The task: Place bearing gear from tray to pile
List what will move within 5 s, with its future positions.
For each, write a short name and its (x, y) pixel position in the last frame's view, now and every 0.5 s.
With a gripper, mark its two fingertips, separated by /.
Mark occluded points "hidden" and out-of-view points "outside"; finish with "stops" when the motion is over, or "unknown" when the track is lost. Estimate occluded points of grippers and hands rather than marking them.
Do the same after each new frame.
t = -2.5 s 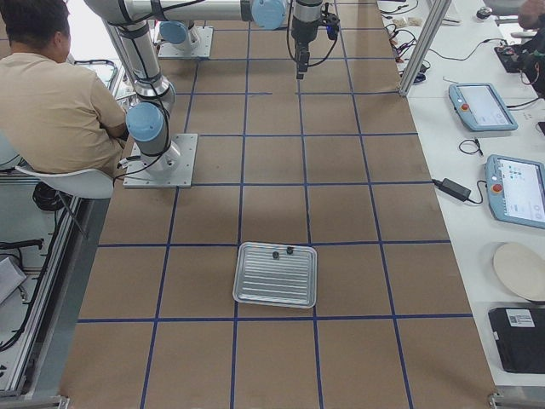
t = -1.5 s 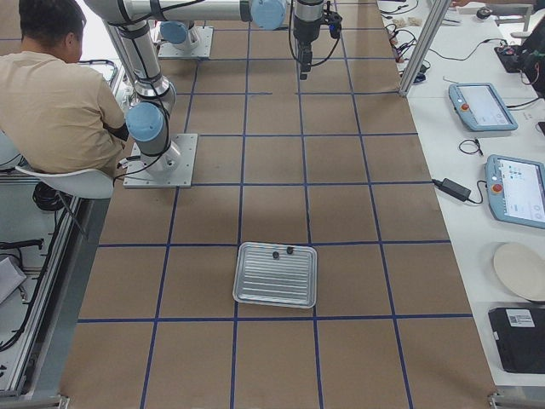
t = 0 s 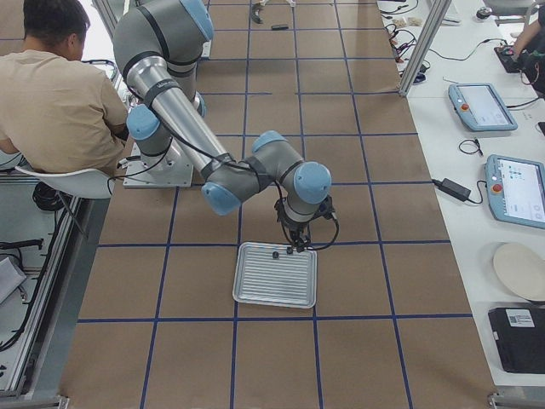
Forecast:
small black bearing gear: (276, 255) hidden hidden hidden hidden hidden (289, 138) (292, 102) (294, 89) stops
robot's right gripper: (280, 227)/(294, 252) (270, 245)/(282, 266) (271, 247)/(282, 268) (273, 249)/(281, 265) (275, 254)/(278, 260) (280, 214)/(283, 220) (288, 138)/(289, 143) (292, 93)/(291, 98) (294, 85)/(293, 89) (293, 88)/(292, 94) (303, 78)/(302, 93)

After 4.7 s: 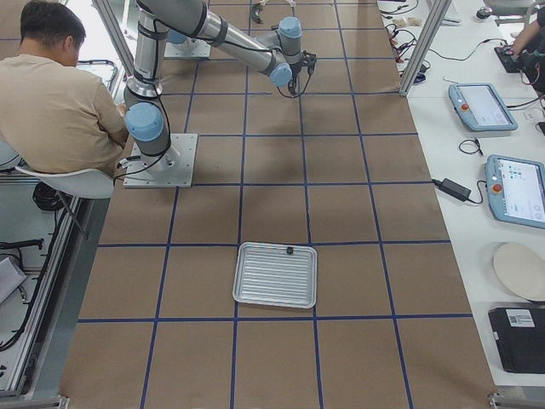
small black bearing gear: (290, 251) (290, 251) (290, 251) (290, 251) (290, 251) (290, 251) hidden hidden hidden hidden (299, 146)
robot's left gripper: outside outside (305, 16)/(308, 26) (303, 56)/(304, 68) (296, 80)/(297, 92) (294, 88)/(295, 100) (292, 93)/(293, 100) (293, 92)/(293, 95) (296, 60)/(296, 63) (292, 27)/(291, 30) (283, 13)/(282, 15)
robot's right gripper: (295, 86)/(294, 94) (308, 77)/(307, 93) (305, 106)/(311, 123) (294, 162)/(307, 181) (290, 221)/(312, 237) (283, 248)/(304, 258) (279, 250)/(297, 258) (283, 253)/(291, 256) (288, 251)/(293, 254) (292, 203)/(297, 207) (296, 142)/(300, 146)

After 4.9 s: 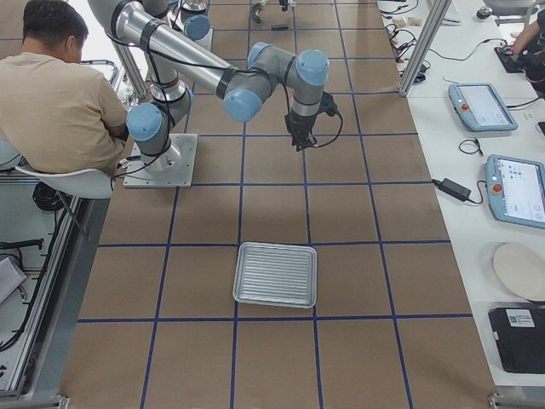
small black bearing gear: (299, 148) (298, 127) (296, 107) (295, 91) (295, 92) (295, 93) (295, 93) (295, 93) (295, 93) (295, 91) hidden
robot's left gripper: (284, 13)/(283, 16) (283, 18)/(281, 22) (288, 11)/(286, 18) (293, 17)/(292, 26) (290, 34)/(291, 44) (285, 59)/(289, 69) (289, 76)/(291, 88) (295, 83)/(298, 96) (295, 89)/(296, 96) (295, 90)/(296, 94) (298, 79)/(298, 82)
robot's right gripper: (295, 148)/(299, 153) (298, 102)/(299, 106) (298, 83)/(298, 87) (293, 88)/(294, 92) (308, 74)/(308, 89) (305, 66)/(305, 83) (298, 56)/(298, 74) stops

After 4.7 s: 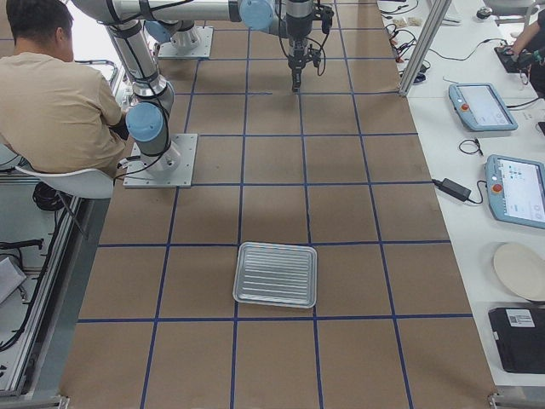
robot's left gripper: (294, 90)/(295, 93) (301, 63)/(302, 66) (301, 21)/(300, 24) (291, 4)/(290, 6) (288, 13)/(287, 15) (287, 15)/(286, 17) (286, 16)/(285, 19) (287, 14)/(285, 19) (290, 9)/(288, 15) (297, 2)/(295, 9) outside

